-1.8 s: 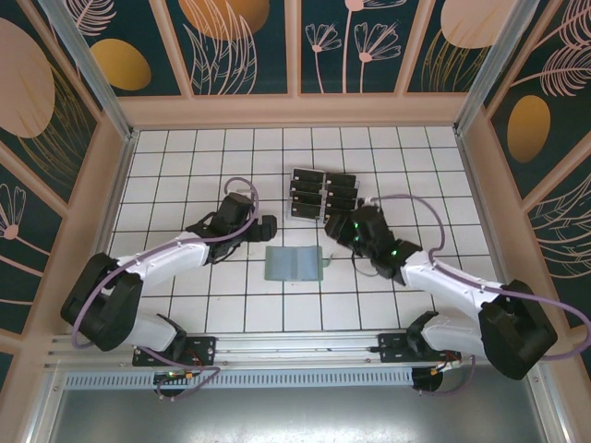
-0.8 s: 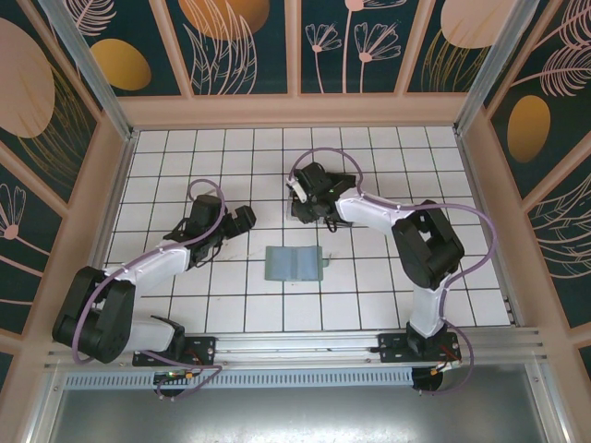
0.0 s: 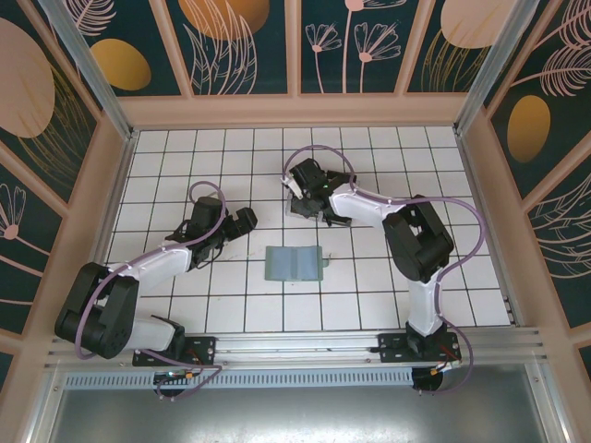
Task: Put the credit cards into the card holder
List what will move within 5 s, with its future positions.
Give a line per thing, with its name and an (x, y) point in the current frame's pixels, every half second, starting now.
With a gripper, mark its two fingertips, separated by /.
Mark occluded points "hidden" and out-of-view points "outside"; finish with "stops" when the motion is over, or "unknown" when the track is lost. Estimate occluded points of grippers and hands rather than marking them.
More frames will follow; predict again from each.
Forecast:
black credit card: (305, 209) (305, 209) (304, 209) (303, 209) (303, 208) (304, 207) (303, 206) (302, 205) (300, 203) (296, 200) (302, 218)
robot's left gripper: (225, 228)/(250, 217) (225, 229)/(250, 217) (225, 229)/(250, 217) (225, 229)/(250, 217) (225, 229)/(250, 217) (225, 229)/(250, 217) (225, 229)/(251, 217) (225, 229)/(251, 218) (226, 230)/(252, 218) (226, 229)/(251, 217) (232, 233)/(259, 226)
robot's right gripper: (303, 204)/(311, 197) (304, 205)/(308, 200) (301, 205)/(306, 199) (301, 207)/(306, 200) (303, 206)/(309, 198) (303, 201)/(309, 195) (305, 205)/(308, 200) (303, 200)/(304, 198) (299, 198)/(299, 198) (290, 190)/(290, 189) (301, 224)/(301, 224)

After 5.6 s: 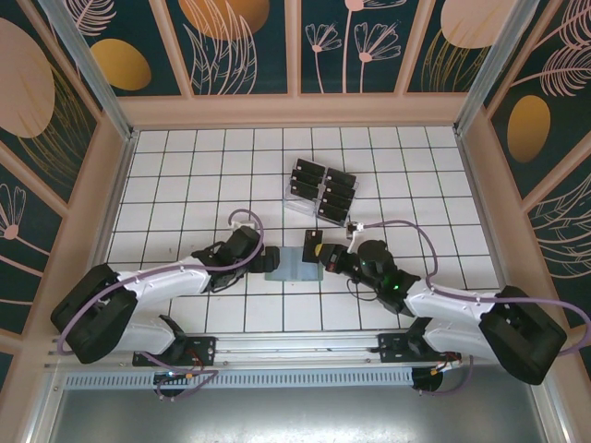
black credit card: (312, 246) (308, 251) (308, 256) (309, 258) (311, 260) (312, 261) (313, 262) (313, 262) (311, 259) (307, 254) (304, 257)
robot's right gripper: (318, 247)/(318, 247) (314, 252)/(314, 252) (312, 258)/(312, 258) (318, 261)/(318, 261) (318, 261)/(318, 261) (318, 262)/(318, 262) (318, 262)/(318, 262) (319, 263)/(319, 263) (318, 261)/(318, 261) (313, 254)/(313, 254) (309, 257)/(309, 257)

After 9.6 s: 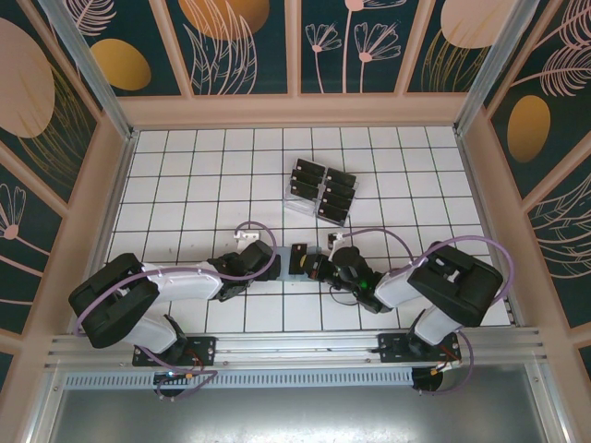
robot's left gripper: (241, 259)/(272, 260) (241, 259)/(272, 260) (241, 259)/(272, 260) (241, 259)/(272, 260) (241, 259)/(272, 260) (241, 259)/(272, 260) (241, 260)/(272, 260) (240, 260)/(271, 259) (235, 256)/(266, 254) (228, 255)/(260, 251) (228, 260)/(259, 256)
robot's right gripper: (303, 259)/(303, 259) (303, 262)/(303, 262) (304, 264)/(304, 264) (303, 266)/(303, 266) (302, 266)/(302, 266) (301, 265)/(301, 265) (297, 264)/(298, 264) (290, 255)/(298, 259) (291, 254)/(301, 258) stops

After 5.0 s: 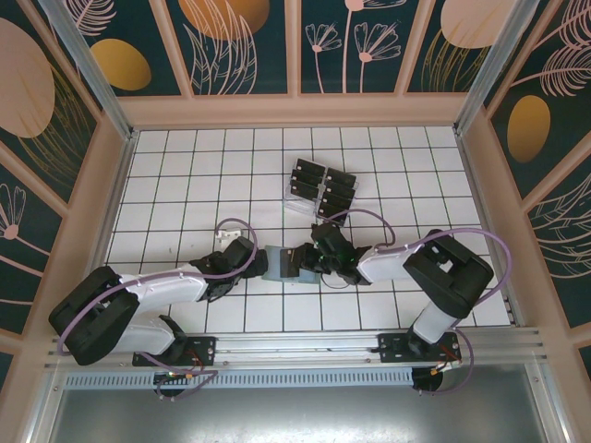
black credit card: (290, 263) (285, 264) (284, 265) (286, 265) (286, 267) (287, 268) (286, 269) (284, 269) (282, 269) (280, 269) (277, 270)
blue-green card holder: (291, 264) (287, 266) (287, 266) (287, 267) (288, 268) (289, 269) (288, 269) (287, 269) (285, 269) stops
robot's right gripper: (295, 257)/(298, 258) (289, 257)/(290, 258) (291, 260)/(296, 262) (292, 263)/(295, 264) (290, 265)/(296, 267) (290, 268)/(298, 271) (293, 272)/(300, 274) (295, 275)/(299, 276) (292, 275)/(294, 276) stops

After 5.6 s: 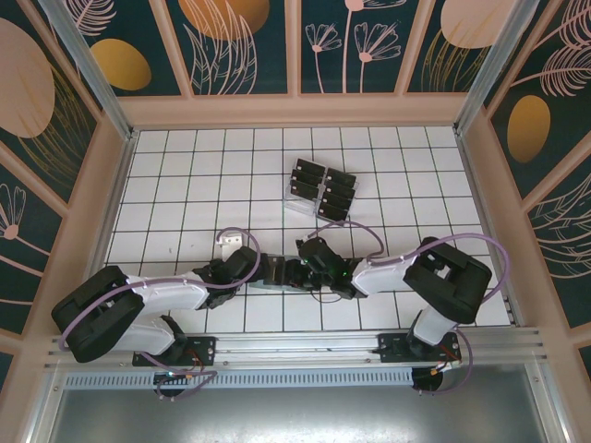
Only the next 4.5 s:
black credit card: (274, 270) (281, 269) (288, 268) (290, 267) (286, 267) (282, 267) (280, 266) stops
blue-green card holder: (278, 271) (286, 269) (295, 267) (298, 266) (293, 267) (287, 268) stops
robot's right gripper: (276, 275)/(287, 278) (294, 263)/(304, 266) (300, 265)/(309, 267) (300, 267)/(307, 269) (295, 271)/(297, 271) (290, 270)/(292, 271) stops

